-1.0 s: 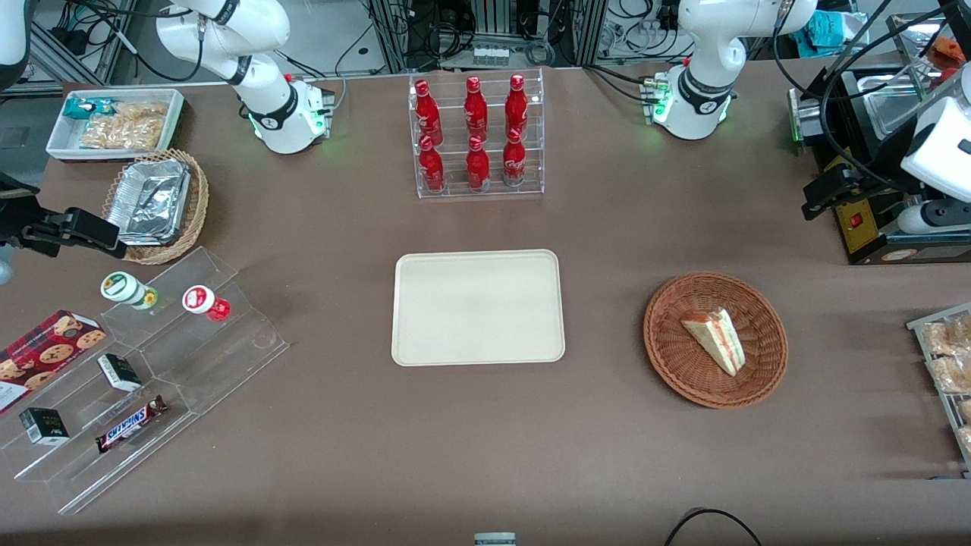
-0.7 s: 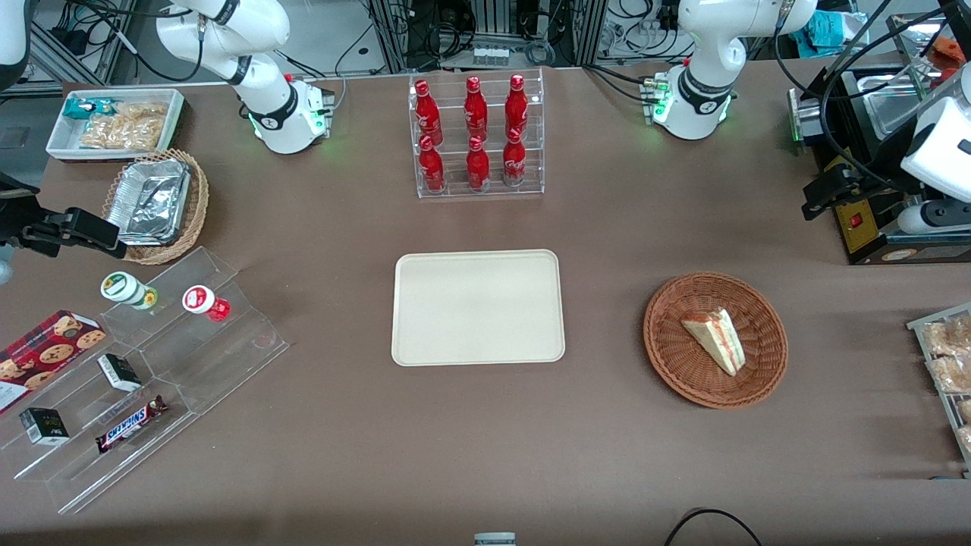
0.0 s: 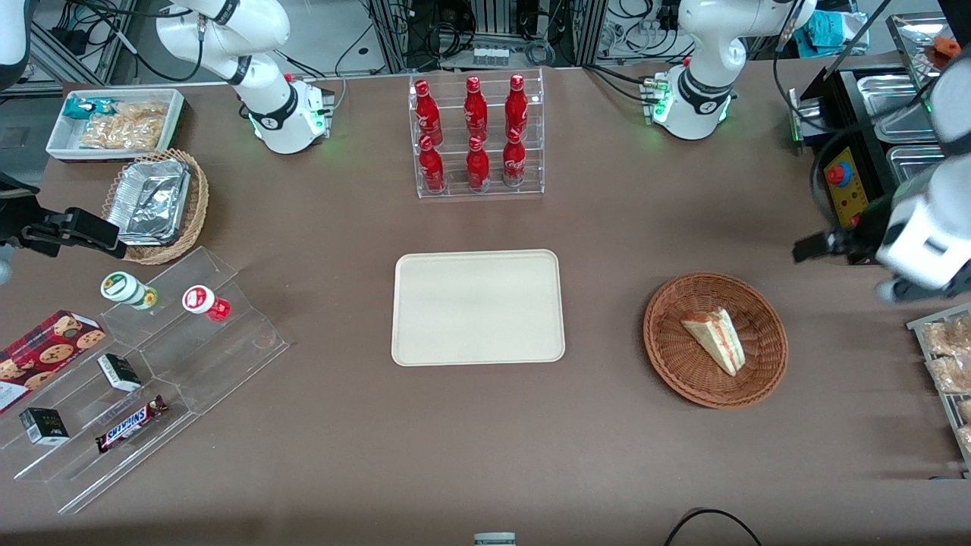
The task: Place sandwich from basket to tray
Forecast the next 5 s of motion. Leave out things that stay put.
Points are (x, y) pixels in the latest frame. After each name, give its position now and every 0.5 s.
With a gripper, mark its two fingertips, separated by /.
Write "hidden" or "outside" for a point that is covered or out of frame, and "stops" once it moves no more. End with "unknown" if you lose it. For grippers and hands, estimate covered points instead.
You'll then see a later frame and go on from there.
triangular sandwich: (716, 338) (716, 338) (716, 338) (712, 338) (652, 323) hidden hidden hidden hidden (481, 297) (481, 297)
gripper: (796, 257)/(851, 247) (726, 338)/(767, 319) (710, 349)/(744, 326) (705, 344)/(731, 324) (670, 328)/(682, 319) (545, 309)/(557, 304) (486, 287)/(498, 286) (478, 287)/(493, 288) (473, 289)/(517, 289) (593, 282)/(643, 282) (725, 221)/(781, 221)

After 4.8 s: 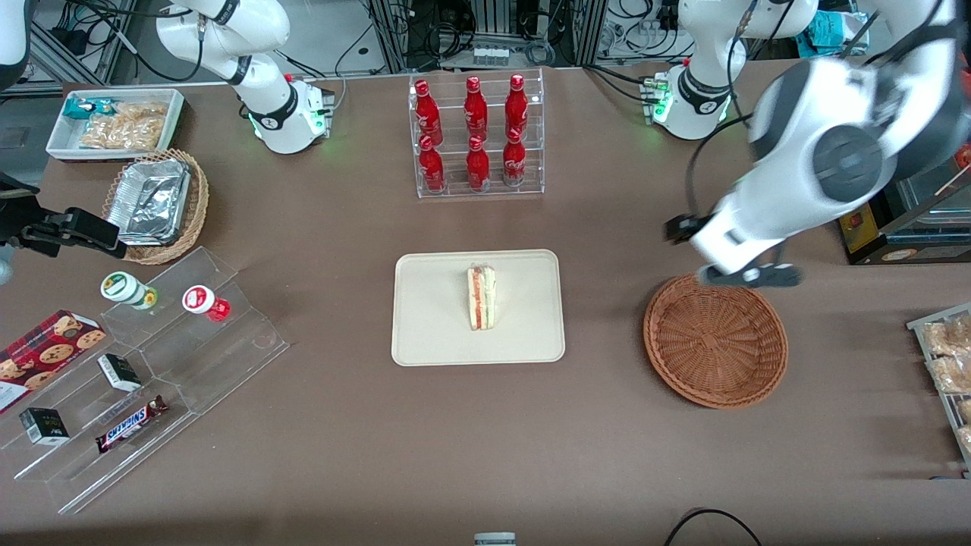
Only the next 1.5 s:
gripper: (679, 238)/(733, 239) (760, 221)/(818, 219) (771, 223)/(834, 221) (779, 229)/(842, 226)

